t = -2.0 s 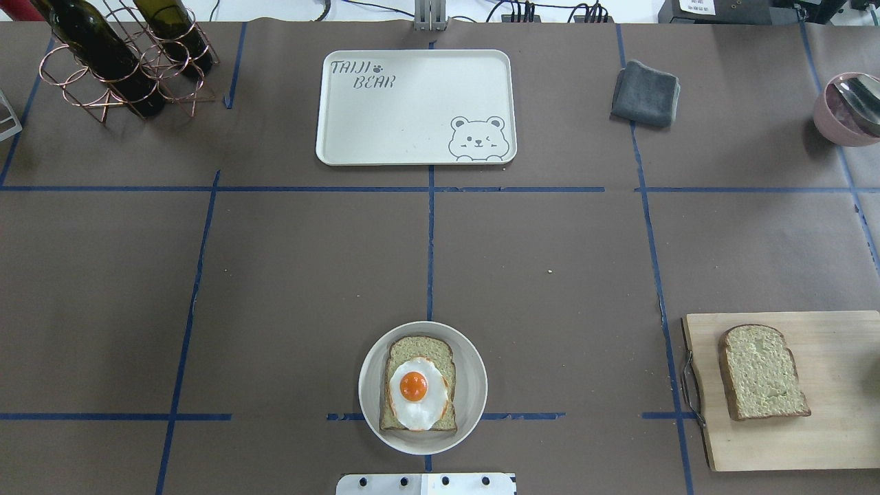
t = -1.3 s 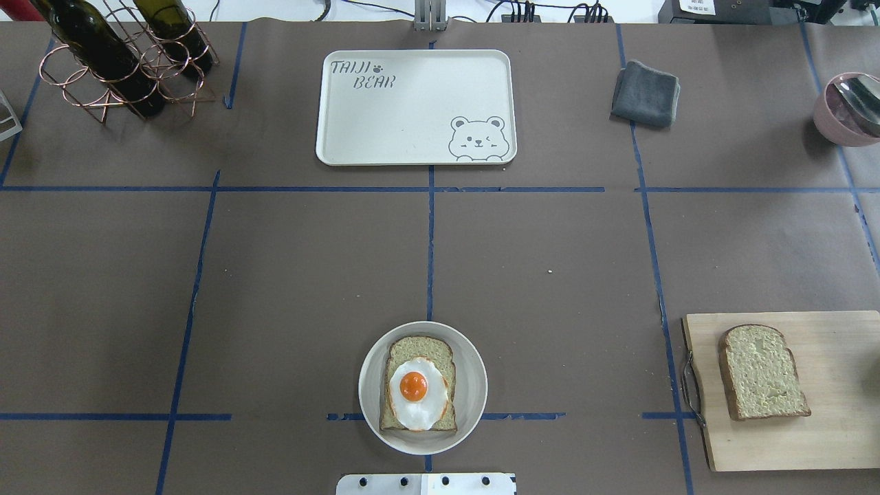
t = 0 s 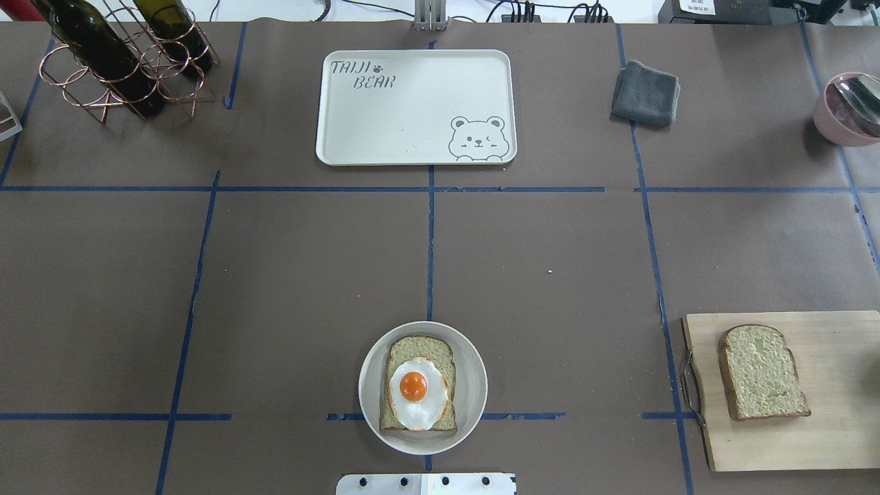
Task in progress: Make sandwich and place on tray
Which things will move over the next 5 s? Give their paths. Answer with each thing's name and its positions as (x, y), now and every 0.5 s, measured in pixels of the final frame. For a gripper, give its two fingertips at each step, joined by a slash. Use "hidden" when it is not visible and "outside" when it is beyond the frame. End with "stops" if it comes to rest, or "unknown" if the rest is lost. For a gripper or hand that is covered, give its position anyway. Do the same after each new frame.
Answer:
robot's right gripper: outside outside outside (877, 207)/outside (857, 255)/outside (802, 306)/(849, 305) (791, 336)/(832, 338) (777, 358)/(813, 360) (773, 368)/(803, 369) (782, 370)/(790, 370) (779, 368)/(785, 368)

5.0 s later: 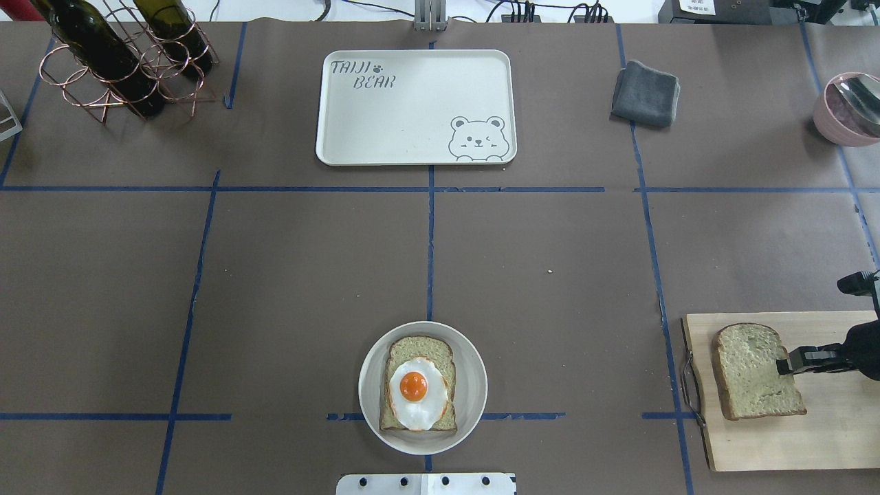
plain bread slice: (758, 373) (756, 373) (754, 375) (647, 366) (540, 356) (455, 372) (432, 383) (419, 389) stops
robot's right gripper: (779, 368)/(785, 368) (781, 368)/(785, 368) (777, 368)/(780, 368) (694, 344)/(697, 345) (573, 348)/(576, 349) (479, 373)/(482, 374) (457, 390)/(460, 391) (453, 389)/(457, 390) (451, 387)/(455, 389) (440, 379)/(458, 385) (447, 357)/(494, 373)

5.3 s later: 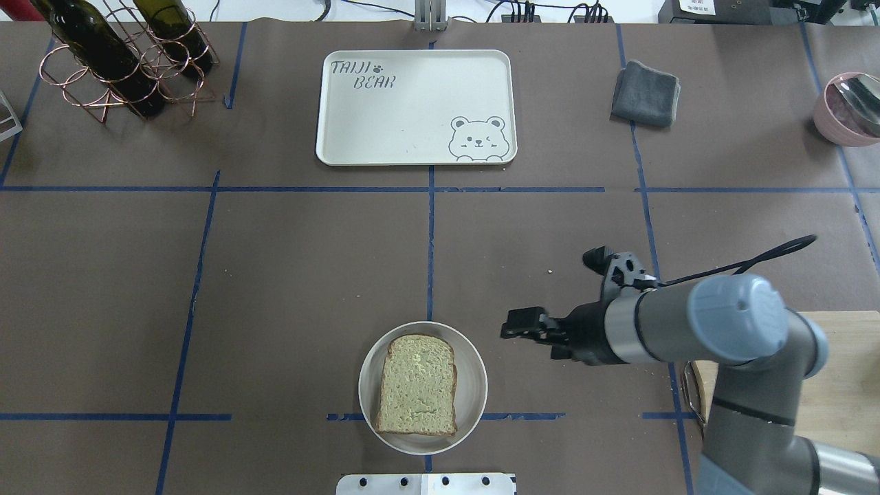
robot's left gripper: outside (46, 216)/(86, 221) (205, 307)/(246, 302) (280, 353)/(320, 345) (327, 371)/(361, 362) (346, 385)/(371, 378) (354, 394)/(375, 388) (358, 398)/(377, 393) (363, 402)/(378, 398) (371, 401)/(373, 400) (376, 396)/(379, 396)
robot's right gripper: (503, 332)/(548, 351) (595, 285)/(638, 311) (618, 277)/(661, 304) (623, 273)/(666, 300) stops

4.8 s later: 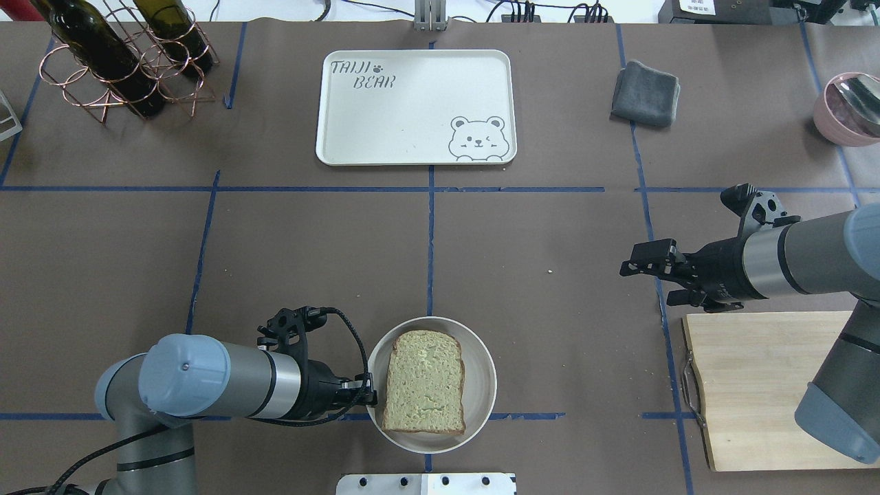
plain bread slice: (425, 382) (429, 356) (432, 290) (438, 203) (438, 140) (434, 116) (429, 105) stops
round white plate: (430, 385) (433, 358) (433, 292) (434, 207) (433, 145) (430, 120) (425, 109) stops
bread slice with egg topping: hidden hidden (433, 274) (437, 208) (436, 146) (433, 122) (429, 110) stops
robot's left gripper: (375, 398)/(377, 398) (378, 381)/(380, 380) (384, 323)/(386, 322) (394, 246)/(396, 244) (407, 179)/(408, 177) (407, 153)/(408, 151) (404, 149)/(405, 147) (400, 148)/(404, 143) (392, 136)/(397, 130) (340, 149)/(349, 140) (209, 170)/(251, 151)
robot's right gripper: (623, 271)/(666, 298) (624, 272)/(667, 298) (626, 271)/(668, 297) (628, 270)/(670, 297) (628, 270)/(671, 297) (628, 270)/(670, 297) (628, 270)/(670, 297) (626, 269)/(669, 296) (624, 269)/(666, 296) (648, 259)/(691, 286) (743, 222)/(785, 244)

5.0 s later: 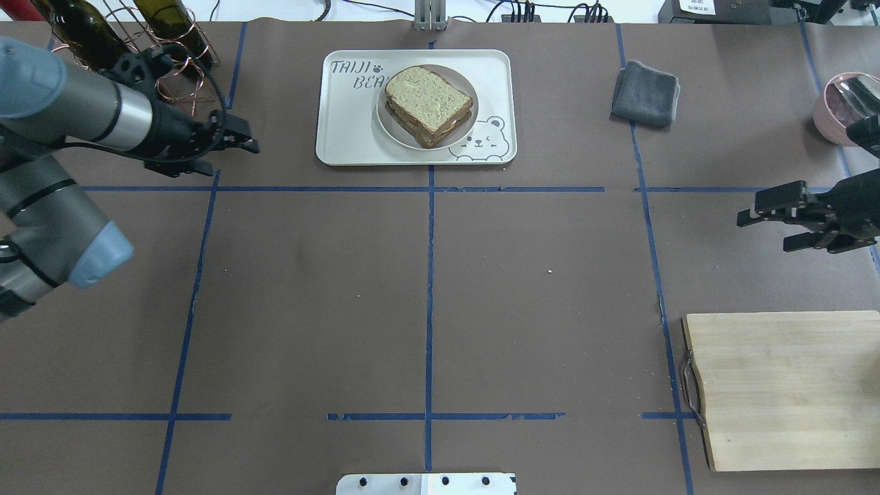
robot's left gripper: (217, 170)/(258, 150) (17, 154)/(64, 157) outside outside outside outside outside outside outside stops
robot's right gripper: (738, 223)/(781, 246) (832, 207)/outside outside outside outside outside outside outside stops

